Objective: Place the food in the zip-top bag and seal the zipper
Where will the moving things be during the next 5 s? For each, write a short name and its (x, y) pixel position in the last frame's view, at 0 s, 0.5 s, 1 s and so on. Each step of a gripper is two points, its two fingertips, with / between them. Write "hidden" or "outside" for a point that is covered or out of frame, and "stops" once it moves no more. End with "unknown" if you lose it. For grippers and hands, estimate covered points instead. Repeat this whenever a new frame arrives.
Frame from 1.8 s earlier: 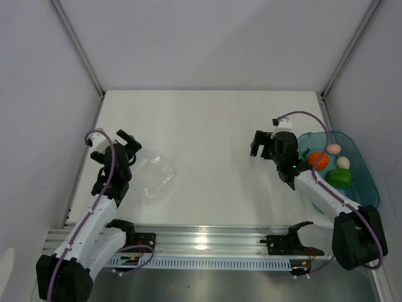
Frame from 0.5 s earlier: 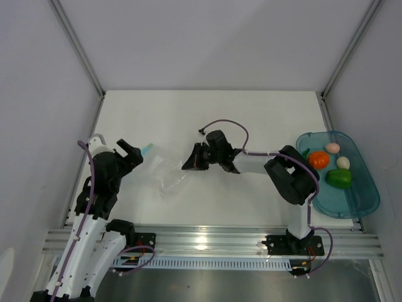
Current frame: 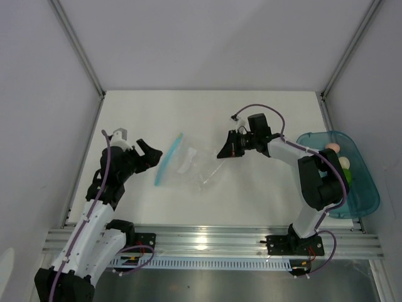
clear zip-top bag with blue zipper: (190, 163) (192, 179) (192, 182) (193, 182) (193, 182) (194, 182) (180, 165) (186, 168) (192, 173) stops
robot's left gripper: (145, 158)/(161, 152) (160, 158)/(172, 153) (163, 172)/(173, 166) (168, 174)/(175, 170) (166, 177)/(173, 172) (174, 178)/(174, 178) (171, 155)/(171, 155) (176, 167)/(176, 167) (185, 170)/(185, 170) stops
robot's right gripper: (217, 157)/(217, 157) (220, 170)/(220, 170) (220, 170)/(220, 170) (219, 168)/(220, 168) (219, 167)/(219, 167) (218, 165)/(218, 165) (218, 167)/(232, 166) (217, 154)/(236, 150) (188, 181)/(201, 173) (187, 185)/(198, 178) (190, 185)/(190, 185)

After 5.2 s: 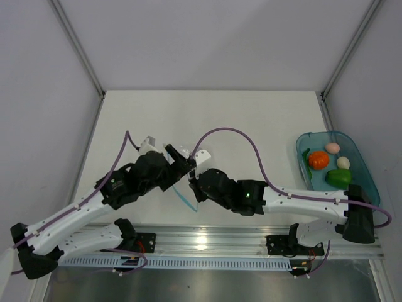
clear zip-top bag with blue zipper: (191, 175) (190, 173) (190, 174) (190, 170) (195, 175) (201, 180) (207, 181) (211, 182) (209, 187) (208, 188) (207, 191)
robot's left gripper: (179, 176)/(194, 164) (164, 175)/(180, 166) (169, 183)/(183, 179) (182, 173)/(182, 173) (204, 171)/(204, 171) (213, 179)/(213, 179) (219, 178)/(219, 178) (221, 183)/(221, 183) (217, 187)/(217, 187) (218, 188)/(218, 188) (220, 191)/(220, 191)
robot's right gripper: (190, 185)/(190, 185) (194, 180)/(194, 180) (193, 181)/(193, 181) (206, 172)/(206, 172) (220, 175)/(220, 175) (225, 176)/(239, 177) (261, 157)/(282, 166) (314, 158)/(328, 178) (333, 175)/(342, 197) (338, 168)/(345, 190) (337, 166)/(345, 187)

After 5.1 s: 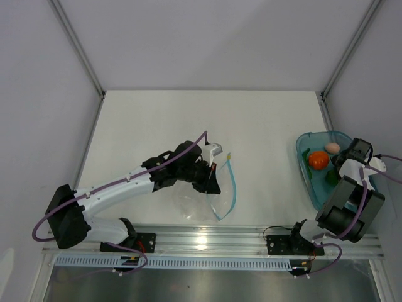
clear zip-top bag with blue zipper: (207, 192) (207, 192) (207, 192) (211, 191) (216, 188) (213, 189) (206, 190) (212, 184) (224, 186) stops
green bell pepper: (339, 178) (339, 177) hidden (305, 144) (265, 155) (233, 172) (231, 185) (232, 189) (222, 194) stops
robot's left gripper: (220, 192)/(220, 192) (220, 192)/(220, 192) (220, 192)/(220, 192) (223, 190)/(223, 190) (229, 187)/(229, 187) (222, 191)/(222, 191) (226, 184)/(226, 184) (229, 181)/(229, 181) (227, 181)/(227, 181) (226, 182)/(226, 182) (225, 184)/(225, 184)
robot's right gripper: (337, 166)/(344, 187) (336, 171)/(343, 189) (334, 173)/(339, 184) (315, 157)/(324, 168) (248, 154)/(259, 156) (225, 184)/(235, 181) (226, 193)/(236, 190) (226, 192)/(237, 189) (235, 178)/(255, 175) (283, 143)/(303, 157) (315, 145)/(328, 164)

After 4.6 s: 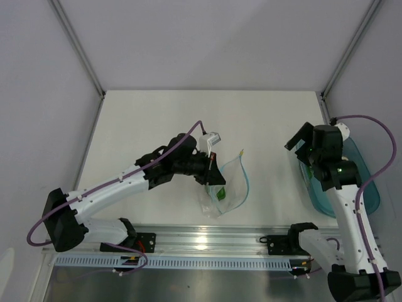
orange tomato: hidden (318, 160) (318, 160) (318, 160) (317, 160) (316, 153) (320, 152) (280, 162) (247, 177) (235, 191) (238, 192)
robot's left gripper: (225, 182)/(225, 182) (225, 184)/(225, 184) (225, 185)/(225, 185) (226, 187)/(226, 187) (227, 187)/(227, 187) (227, 188)/(227, 188) (226, 187)/(226, 187) (227, 185)/(227, 185) (227, 189)/(227, 189) stops
robot's right gripper: (290, 142)/(309, 157) (317, 145)/(329, 165) (315, 151)/(326, 169) (314, 151)/(325, 168) (313, 152)/(323, 167) (315, 149)/(322, 158) (320, 148)/(327, 158) (298, 146)/(307, 154) (239, 180)/(250, 182) (236, 190)/(247, 191) (233, 193)/(244, 192)

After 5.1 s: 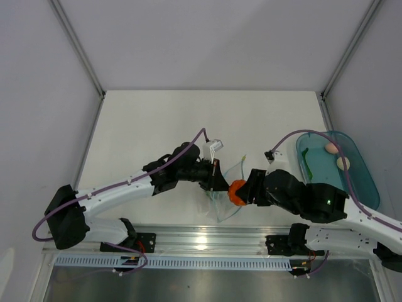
clear zip-top bag with blue zipper: (225, 192) (227, 197) (229, 197) (233, 197) (232, 198) (233, 201) (236, 200) stops
green bell pepper: (215, 192) (215, 195) (215, 197) (225, 196) (225, 196) (226, 197) (227, 195) stops
orange tomato: (239, 193) (245, 196) (238, 203) (230, 207) (229, 207) (227, 209) (226, 205) stops
robot's left gripper: (230, 188)/(230, 188) (234, 192)/(234, 192) (234, 190)/(234, 190) (235, 190)/(235, 190) (234, 191)/(234, 191) (235, 193)/(235, 193) (240, 193)/(240, 193) stops
robot's right gripper: (238, 192)/(249, 192) (243, 195)/(255, 196) (238, 188)/(259, 190) (262, 167)/(283, 173) (296, 146)/(312, 158) (299, 149)/(312, 161) (298, 150)/(310, 161) (297, 142)/(313, 155) (307, 142)/(322, 155) (306, 150)/(321, 161) (303, 158)/(317, 169)

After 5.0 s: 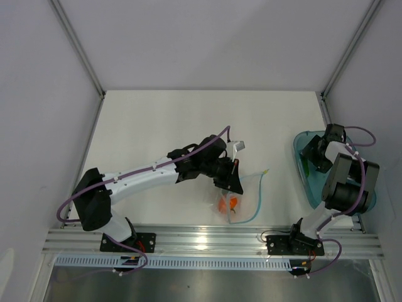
clear zip-top bag with blue zipper: (237, 199) (238, 199) (238, 201) (238, 199) (247, 194) (246, 197) (249, 199) (248, 201) (244, 196) (238, 191) (237, 190)
green bell pepper: (228, 194) (228, 194) (228, 196) (231, 197) (241, 198) (243, 198) (252, 201) (252, 201) (245, 195) (238, 190) (236, 190)
orange tomato: (228, 204) (229, 205) (228, 206) (231, 207) (240, 208) (238, 209) (245, 212) (243, 212) (237, 207) (232, 202) (229, 202)
long green chili pepper: (305, 164) (309, 165) (312, 161) (301, 138) (271, 163) (263, 173) (256, 175) (245, 207) (239, 213) (235, 209) (234, 208)
robot's left gripper: (242, 192)/(242, 192) (243, 193)/(243, 193) (242, 195)/(242, 195) (244, 193)/(244, 193) (248, 188)/(248, 188) (251, 187)/(251, 187) (254, 188)/(254, 188) (254, 189)/(254, 189) (250, 187)/(250, 187) (241, 178)/(241, 178) (239, 178)/(239, 178)
robot's right gripper: (303, 158)/(317, 169) (308, 162)/(313, 166) (313, 157)/(316, 160) (300, 129)/(304, 131) (267, 156)/(270, 155) (257, 173)/(259, 170) (252, 176)/(253, 172) (247, 183)/(251, 170) (246, 180)/(253, 167) (253, 172)/(260, 167) (254, 190)/(256, 189)

